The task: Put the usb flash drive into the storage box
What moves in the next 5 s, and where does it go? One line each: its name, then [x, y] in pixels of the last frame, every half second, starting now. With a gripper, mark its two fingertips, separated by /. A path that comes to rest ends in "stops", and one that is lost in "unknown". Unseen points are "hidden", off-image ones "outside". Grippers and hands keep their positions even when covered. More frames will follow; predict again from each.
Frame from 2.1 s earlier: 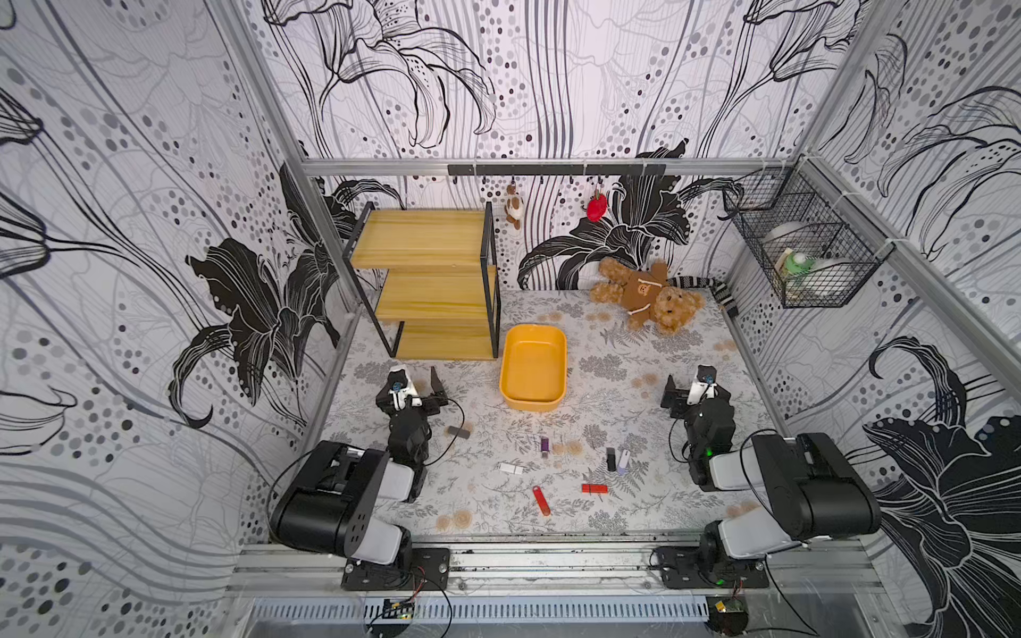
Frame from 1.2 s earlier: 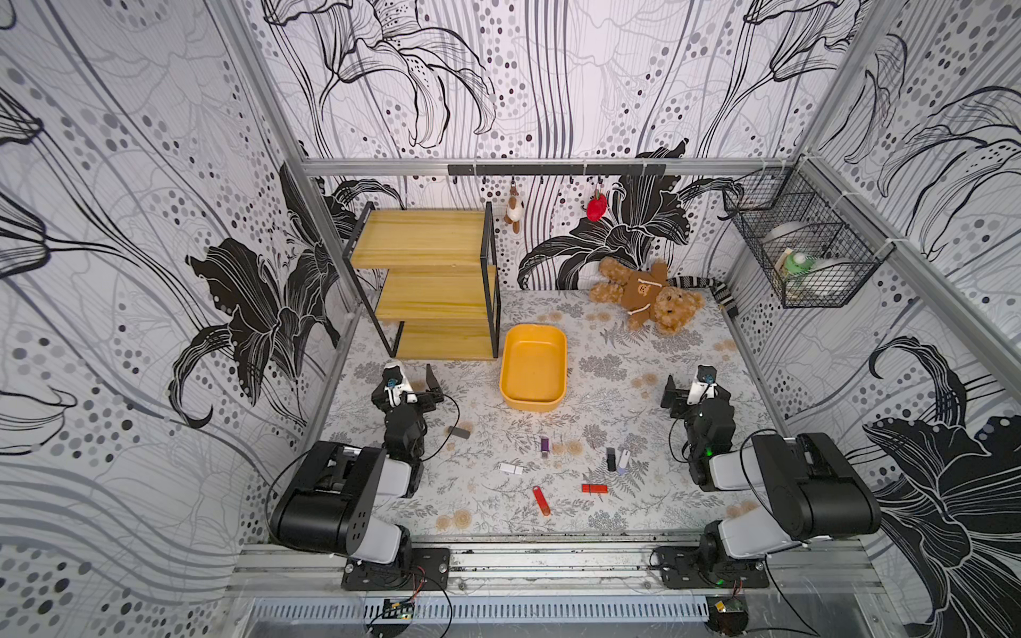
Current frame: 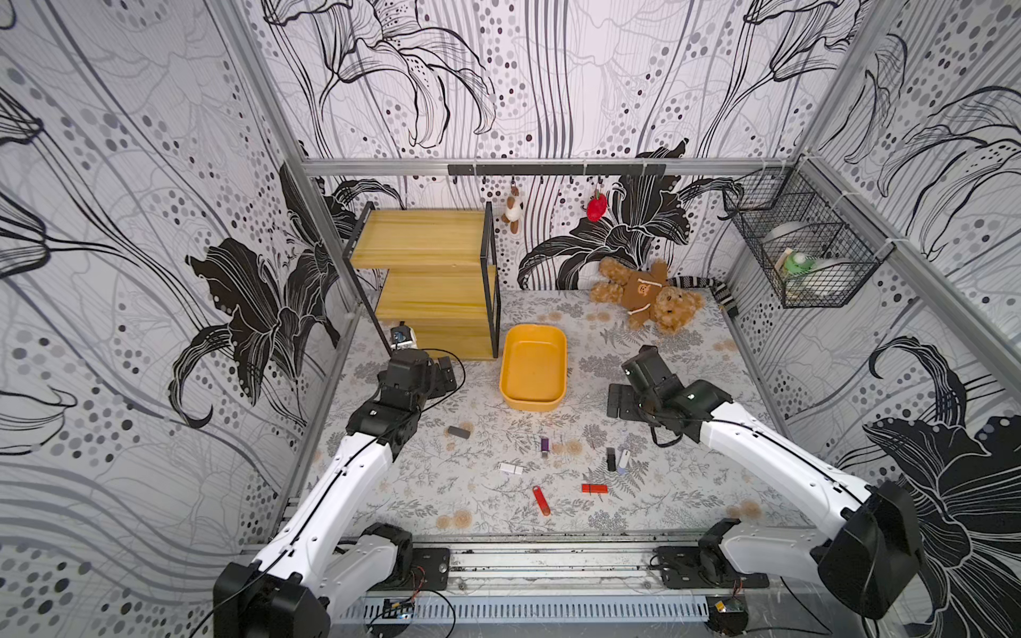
robot's left gripper: [406, 372]/[448, 363] [412, 383]/[453, 375] [414, 388]/[455, 379] [416, 389]/[456, 381] [419, 398]/[459, 389] [428, 431]/[467, 418] [439, 441]/[474, 423] [440, 445]/[475, 427] [444, 438]/[471, 427] [448, 437]/[469, 430] [453, 435]/[465, 432]
robot's right gripper: [611, 398]/[652, 402] [617, 446]/[648, 452] [618, 454]/[644, 458] [619, 459]/[643, 463] [622, 463]/[639, 466] [626, 463]/[633, 464] stops

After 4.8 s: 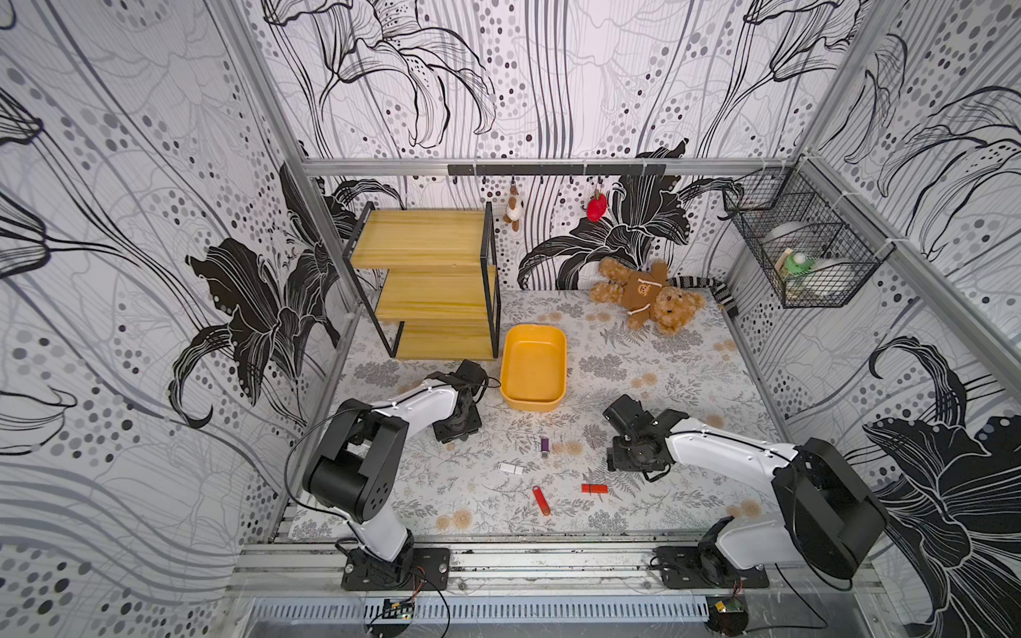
robot's left gripper: [451, 436]/[466, 431] [456, 435]/[462, 432] [456, 435]/[463, 433] [460, 430]/[467, 428] [464, 424]/[471, 422] [465, 424]/[471, 423] [465, 421]/[472, 419] [473, 390]/[480, 388] [516, 360]/[523, 359] [541, 354]/[548, 354] [541, 353]/[547, 353]
robot's right gripper: [624, 461]/[631, 462] [622, 459]/[629, 460] [589, 399]/[596, 399] [548, 354]/[554, 353] [544, 356]/[550, 355] [551, 348]/[557, 347] [549, 348]/[562, 347] [551, 336]/[567, 334] [608, 343]/[634, 346] [625, 387]/[654, 392] [624, 404]/[652, 410]

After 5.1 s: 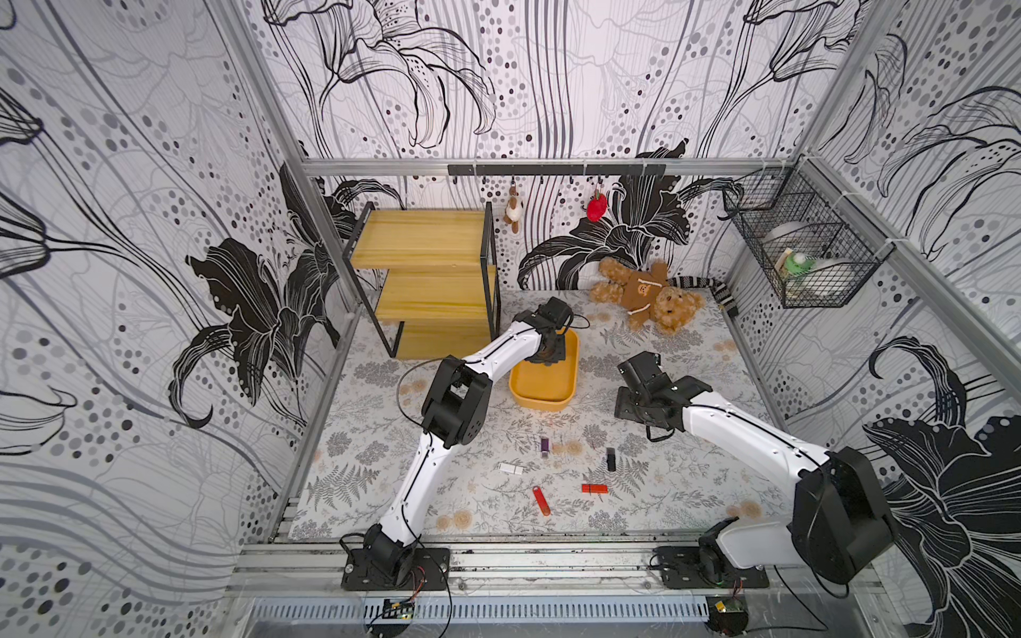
robot's left gripper: [540, 353]/[546, 353] [538, 356]/[544, 356] [535, 352]/[550, 352] [509, 326]/[534, 323] [480, 386]/[506, 384] [479, 415]/[506, 414] [487, 454]/[514, 457] [487, 474]/[514, 480] [493, 473]/[519, 480] [499, 464]/[525, 471] [499, 464]/[522, 472]
robot's right gripper: [621, 405]/[650, 411] [605, 418]/[633, 423] [599, 442]/[627, 446] [596, 452]/[621, 455] [598, 457]/[618, 459] [606, 457]/[614, 458] stops

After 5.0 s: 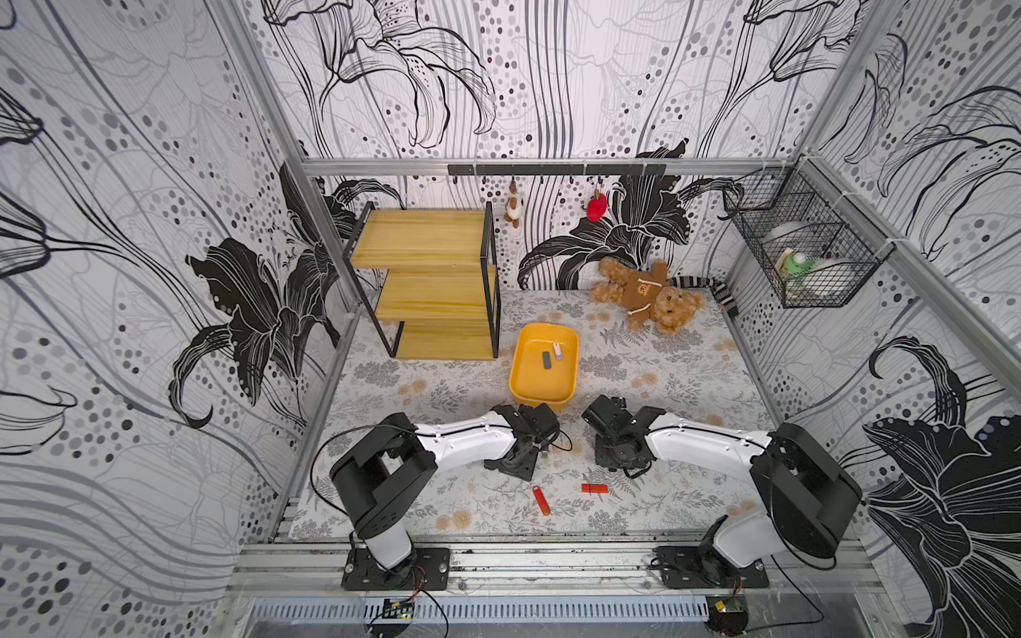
black flash drive: [611, 459] [611, 459] [611, 459] [606, 450] hidden hidden hidden [560, 370] stops
robot's left gripper: [499, 464]/[522, 472] [506, 468]/[522, 473] [501, 472]/[519, 477] [505, 473]/[514, 476] [508, 473]/[514, 475] [500, 412]/[507, 412] [487, 409]/[495, 409] [485, 408]/[493, 408] [485, 408]/[493, 408] [487, 403]/[494, 403] [517, 373]/[524, 373]
robot's right gripper: [607, 457]/[615, 458] [608, 458]/[616, 459] [607, 458]/[615, 458] [600, 445]/[608, 446] [581, 399]/[590, 400] [557, 370]/[565, 370] [553, 357]/[560, 356] [556, 364]/[563, 363] [557, 367]/[564, 366] [555, 353]/[565, 351] [614, 367]/[629, 369]

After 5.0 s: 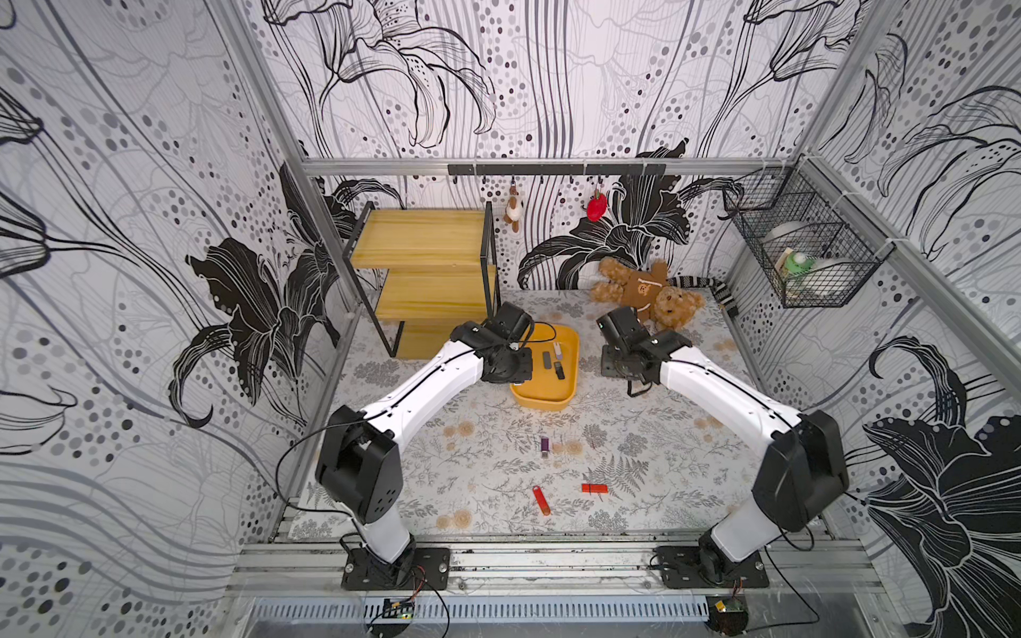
robot's left gripper: [514, 374]/[520, 374] [548, 377]/[554, 377] [546, 382]/[553, 383] [547, 385]/[553, 385] [544, 385]/[555, 385] [542, 369]/[557, 370] [514, 382]/[534, 383] [496, 414]/[516, 413] [494, 422]/[515, 421] [492, 440]/[512, 440] [498, 469]/[520, 468]
robot's right gripper: [611, 361]/[625, 363] [622, 409]/[642, 413] [620, 415]/[640, 421] [618, 416]/[638, 421] [609, 424]/[629, 427] [604, 441]/[620, 443] [588, 476]/[610, 477] [579, 481]/[604, 480] [576, 490]/[599, 488] [578, 494]/[596, 492] [586, 494]/[593, 493]

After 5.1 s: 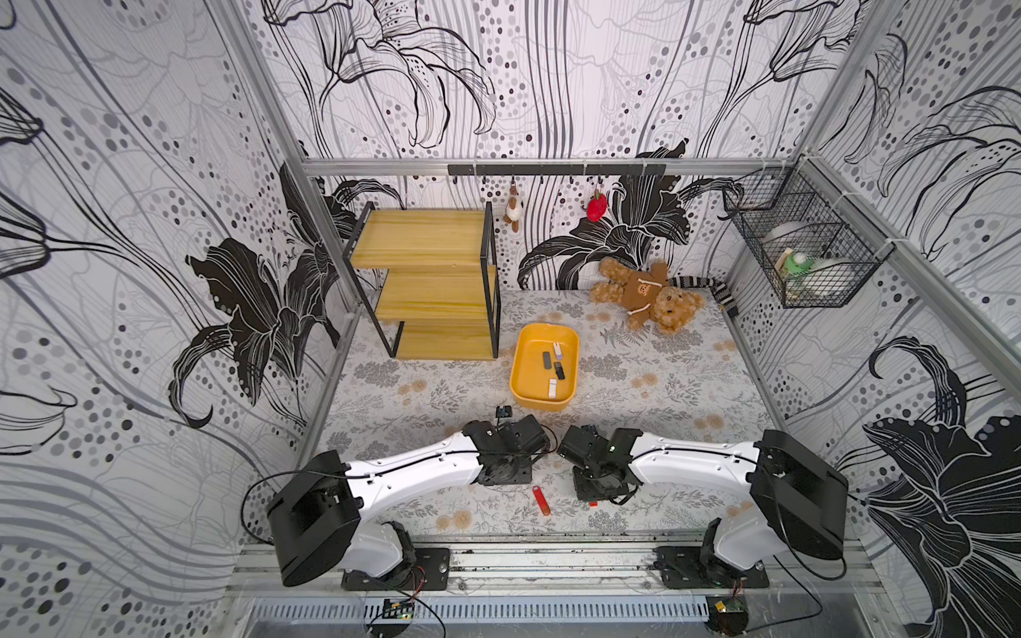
red flash drive: [594, 494] [624, 478] [634, 472] [635, 474] [634, 471] [629, 455] hidden [547, 365] [540, 372] stops
robot's left gripper: [501, 473]/[523, 472] [517, 493]/[539, 493] [532, 499]/[555, 500] [530, 503]/[551, 503] [535, 503]/[545, 504] [535, 500]/[543, 501] [514, 408]/[522, 407] [502, 383]/[510, 382] [492, 390]/[499, 389] stops
robot's right gripper: [586, 494]/[593, 493] [616, 477]/[623, 477] [630, 470]/[637, 471] [630, 470]/[638, 471] [630, 470]/[638, 471] [623, 452]/[630, 453] [587, 380]/[594, 380] [547, 357]/[553, 356] [540, 371]/[546, 370] stops

